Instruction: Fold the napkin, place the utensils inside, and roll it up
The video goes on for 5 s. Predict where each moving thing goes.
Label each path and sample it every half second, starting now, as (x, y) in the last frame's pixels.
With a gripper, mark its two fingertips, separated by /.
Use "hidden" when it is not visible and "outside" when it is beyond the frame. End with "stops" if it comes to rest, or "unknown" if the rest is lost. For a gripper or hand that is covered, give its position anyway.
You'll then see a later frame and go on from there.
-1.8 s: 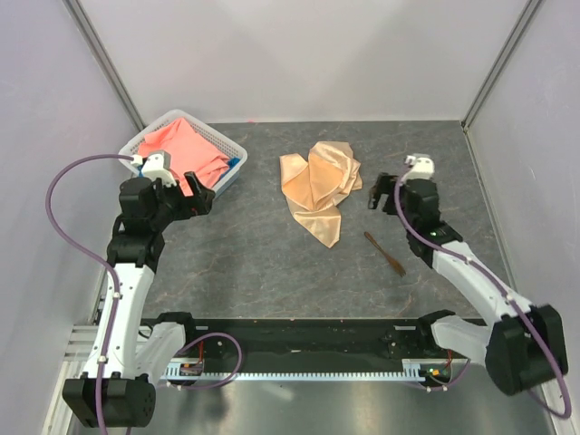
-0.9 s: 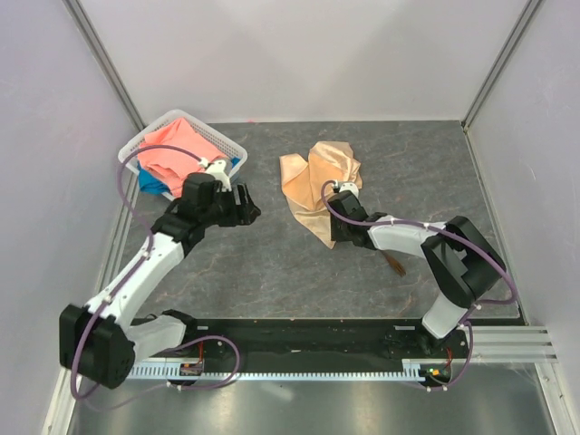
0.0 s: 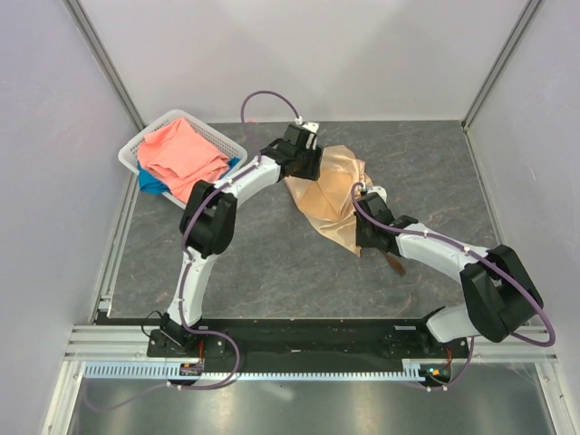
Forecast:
peach satin napkin: (330, 193) (332, 195) (332, 195) (325, 209) (320, 216) (320, 217) (320, 217) (320, 217) (316, 194) (321, 170) (326, 155)
robot's left gripper: (305, 173)/(319, 176) (303, 186)/(311, 188) (301, 191)/(301, 191) (279, 217)/(279, 217) (272, 232)/(272, 232) (272, 232)/(272, 232) (272, 232)/(272, 232) (273, 232)/(273, 232) (249, 183)/(249, 183) (200, 142)/(200, 142) (247, 104)/(247, 104)
robot's right gripper: (361, 239)/(361, 239) (360, 243)/(360, 243) (363, 237)/(363, 237) (349, 196)/(367, 195) (325, 198)/(333, 195) (318, 199)/(327, 196) (317, 199)/(327, 196) (323, 197)/(323, 197) (353, 137)/(353, 137) (447, 101)/(447, 101) (425, 81)/(425, 81)

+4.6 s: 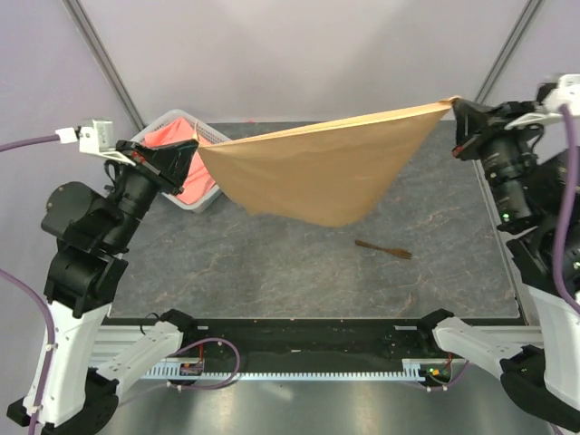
peach satin napkin: (322, 168) (327, 153) (337, 109) (339, 127) (330, 187) stops
robot's left gripper: (197, 137)/(197, 137) (253, 101)/(253, 101) (267, 36)/(267, 36) (265, 148)/(265, 148) (242, 210)/(262, 209) (248, 198)/(269, 198) stops
robot's right gripper: (457, 96)/(457, 96) (421, 83)/(421, 83) (443, 33)/(443, 33) (432, 154)/(432, 154) (414, 193)/(440, 202) (401, 218)/(425, 227) (420, 238)/(431, 247) (415, 247)/(424, 254) (416, 246)/(422, 251) (415, 241)/(415, 241) (413, 221)/(413, 221)

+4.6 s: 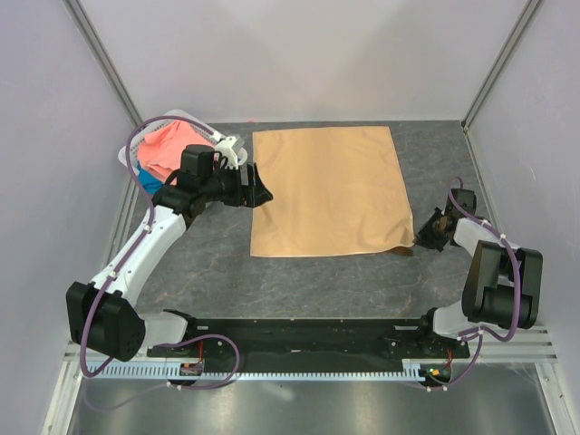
peach satin napkin: (330, 192) (326, 190) (320, 186) (306, 177) (301, 172) stops
robot's right gripper: (414, 241)/(414, 241) (410, 211)/(410, 211) (350, 179)/(350, 179) (289, 150)/(289, 150) (270, 125)/(270, 125) (271, 119)/(271, 119) (264, 120)/(276, 127) (284, 125)/(299, 133) (354, 165)/(369, 173) (376, 232)/(387, 241) (387, 254)/(401, 266)

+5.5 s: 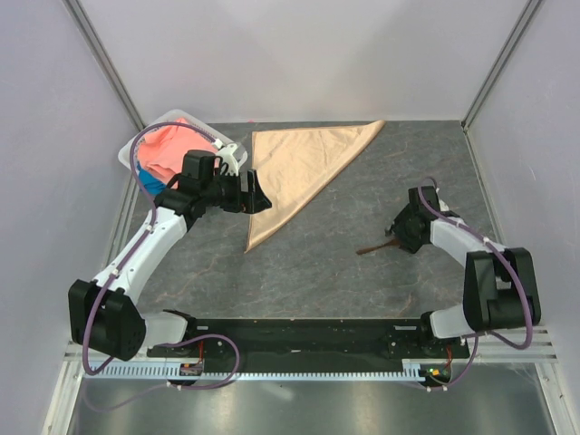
brown wooden fork: (383, 246) (379, 240) (378, 240) (369, 235) (345, 215) (320, 180) stops
robot's right gripper: (388, 235)/(400, 246) (383, 218)/(396, 226) (374, 238)/(387, 244) (372, 241)/(372, 241) (340, 201)/(340, 201) (316, 174)/(316, 174) (316, 173)/(316, 173) (313, 169)/(321, 176) (332, 151)/(341, 158) (340, 166)/(345, 171) (341, 168)/(346, 172)

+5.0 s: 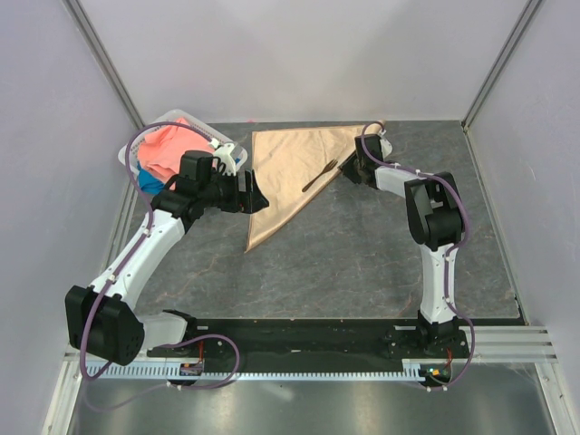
peach satin napkin: (299, 169) (299, 169) (299, 169) (311, 184) (331, 206) (338, 213) stops
brown wooden fork: (320, 176) (320, 176) (321, 176) (334, 196) (352, 224) (357, 234) stops
robot's right gripper: (341, 168)/(346, 172) (342, 167)/(344, 169) (342, 168)/(342, 168) (356, 189)/(356, 189) (377, 231)/(386, 236) (434, 217)/(449, 233) (451, 223)/(459, 238) (452, 222)/(457, 232) (453, 216)/(457, 226) (452, 216)/(455, 225) (452, 212)/(455, 221)

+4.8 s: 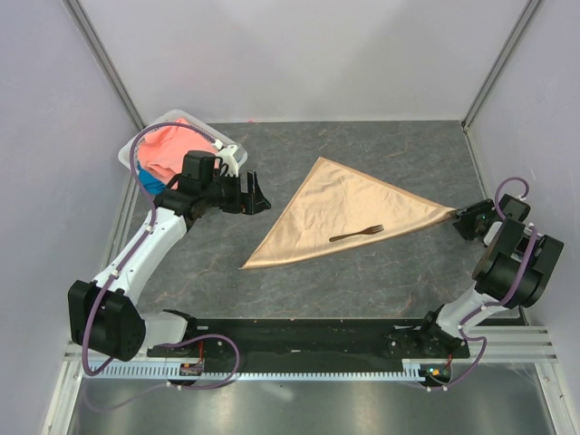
peach satin napkin: (338, 213) (338, 213) (339, 213) (339, 213) (336, 213) (332, 214) (327, 215) stops
robot's left gripper: (249, 203)/(270, 205) (249, 203)/(270, 206) (249, 203)/(270, 206) (249, 203)/(270, 206) (250, 204)/(271, 206) (250, 204)/(271, 206) (250, 204)/(271, 206) (250, 204)/(271, 206) (250, 204)/(271, 206) (247, 224)/(269, 223) (237, 261)/(257, 251)
robot's right gripper: (451, 213)/(455, 223) (452, 213)/(455, 219) (454, 213)/(454, 215) (453, 213)/(453, 213) (436, 190)/(436, 190) (377, 199)/(377, 199) (344, 210)/(344, 210) (332, 218)/(332, 218) (322, 229)/(328, 230) (319, 224)/(335, 225) (335, 211)/(351, 213)

